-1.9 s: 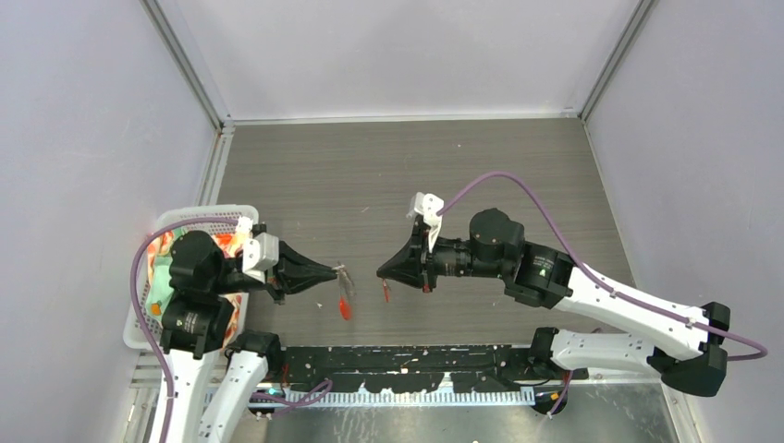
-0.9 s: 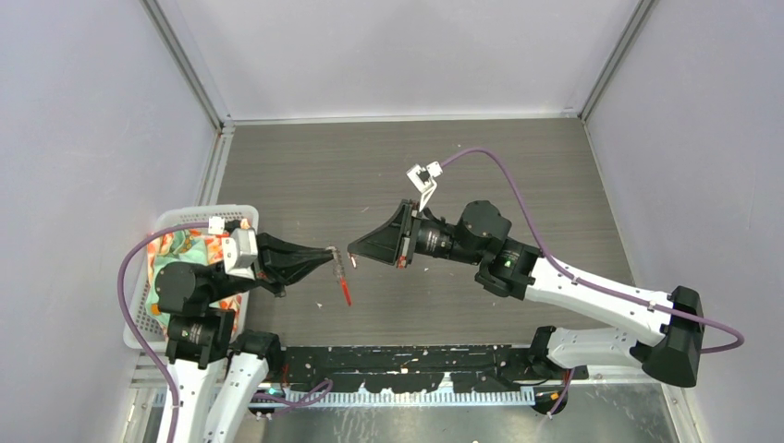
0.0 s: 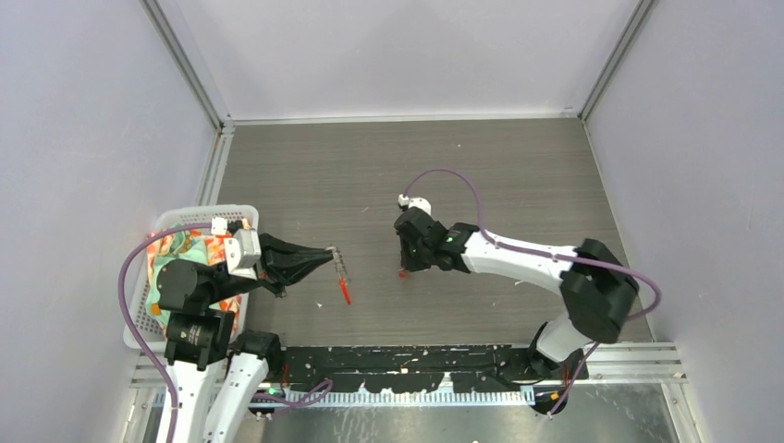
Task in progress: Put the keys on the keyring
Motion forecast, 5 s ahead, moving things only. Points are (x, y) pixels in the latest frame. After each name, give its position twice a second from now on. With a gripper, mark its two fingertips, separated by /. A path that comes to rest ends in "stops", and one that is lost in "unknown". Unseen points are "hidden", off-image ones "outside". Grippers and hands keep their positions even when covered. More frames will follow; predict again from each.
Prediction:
robot's right gripper: (405, 263)/(405, 263) (402, 264)/(404, 264) (398, 263)/(408, 261) (397, 279)/(407, 276) (400, 281)/(408, 278) (397, 280)/(404, 278) (403, 281)/(406, 280) (406, 277)/(406, 277) (402, 287)/(413, 286) (406, 274)/(413, 267) (408, 290)/(416, 279)

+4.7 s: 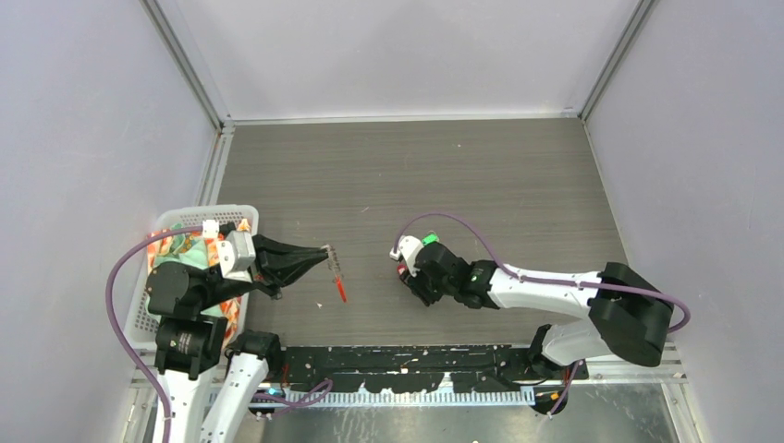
robot's right gripper: (415, 291)/(422, 281) (403, 285)/(410, 274) (404, 275)/(404, 275) (385, 266)/(389, 263) (399, 266)/(416, 257) (398, 274)/(408, 268) (399, 270)/(403, 268) (401, 272)/(401, 272) (394, 269)/(403, 264) (390, 274)/(402, 267) (395, 267)/(400, 264)

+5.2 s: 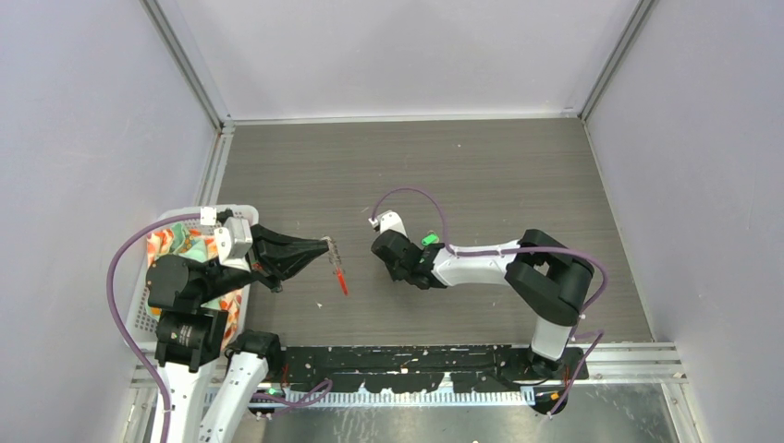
metal keyring holder with red handle: (337, 264) (336, 264) (336, 264) (336, 264) (336, 264) (337, 265) (339, 266) (338, 272) (339, 282) (337, 308) (338, 304)
key with red tag: hidden (401, 270) (400, 269) (400, 268) (399, 267) (396, 275) (392, 284) (380, 292) (365, 283) stops
robot's left gripper: (326, 241)/(327, 242) (325, 241)/(326, 242) (325, 240)/(325, 241) (325, 240)/(325, 241) (325, 240)/(325, 241) (324, 240)/(325, 240) (326, 241)/(326, 242) (329, 251)/(329, 252) (330, 263)/(330, 263) (330, 282)/(330, 283) (329, 291)/(329, 292)
robot's right gripper: (396, 264)/(396, 264) (385, 260)/(397, 254) (390, 267)/(400, 260) (389, 264)/(397, 259) (387, 264)/(392, 260) (391, 265)/(391, 265) (390, 273)/(390, 273) (380, 284)/(380, 284) (355, 264)/(355, 264) (365, 269)/(365, 269) (366, 271)/(366, 271)

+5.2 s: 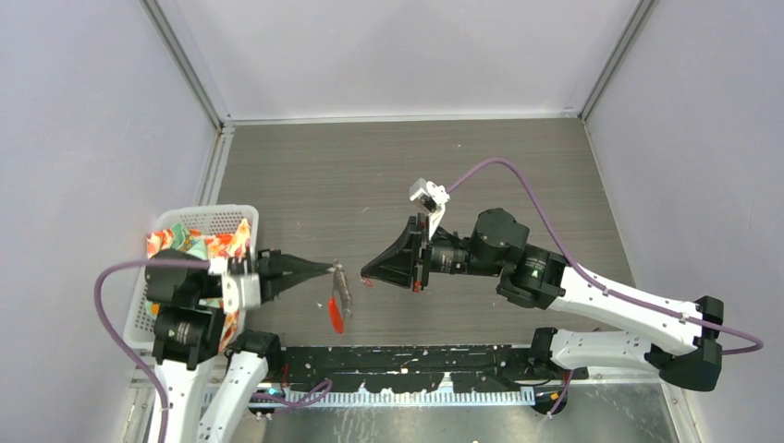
metal keyring holder with red handle: (339, 299) (343, 264) (344, 274) (343, 278) (339, 269) (337, 264) (337, 268) (342, 279) (341, 276) (337, 264) (340, 268)
key with red tag: (366, 280) (355, 265) (348, 259) (343, 257) (342, 254) (341, 255) (339, 253) (339, 254) (341, 255) (352, 255) (340, 255)
robot's left gripper: (332, 265)/(332, 266) (331, 250)/(331, 251) stops
robot's right gripper: (362, 269)/(362, 269) (358, 245)/(358, 245) (347, 244)/(347, 244) (341, 243)/(341, 243) (341, 239)/(341, 239) (341, 240)/(341, 240) (340, 237)/(340, 237) (339, 238)/(339, 238) (338, 242)/(338, 242) (357, 236)/(357, 236) (340, 242)/(340, 242)

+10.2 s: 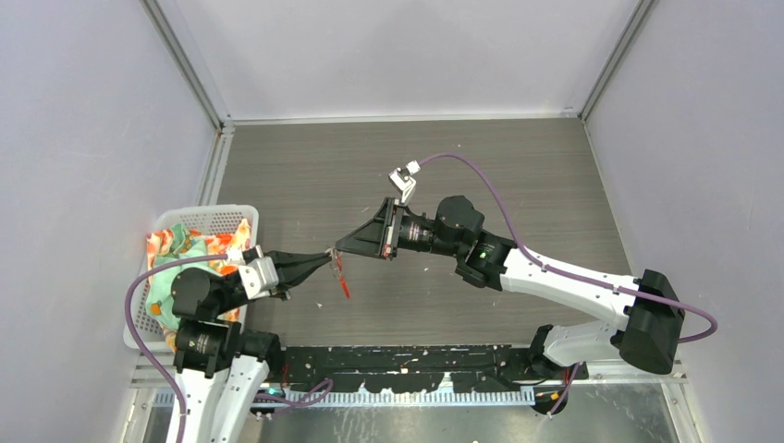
key with red tag: (338, 259) (338, 259) (337, 262) (336, 264) (338, 262) (340, 261) (341, 261) hidden (338, 259) (337, 267) (336, 276)
robot's right gripper: (338, 244)/(338, 244) (338, 244)/(338, 244) (330, 251)/(330, 251) (324, 253)/(324, 253) (320, 255)/(320, 255) (320, 256)/(325, 253) (320, 258)/(327, 254) (325, 251)/(332, 246) (354, 251)/(365, 232) (351, 259)/(352, 236) (345, 266)/(343, 251)

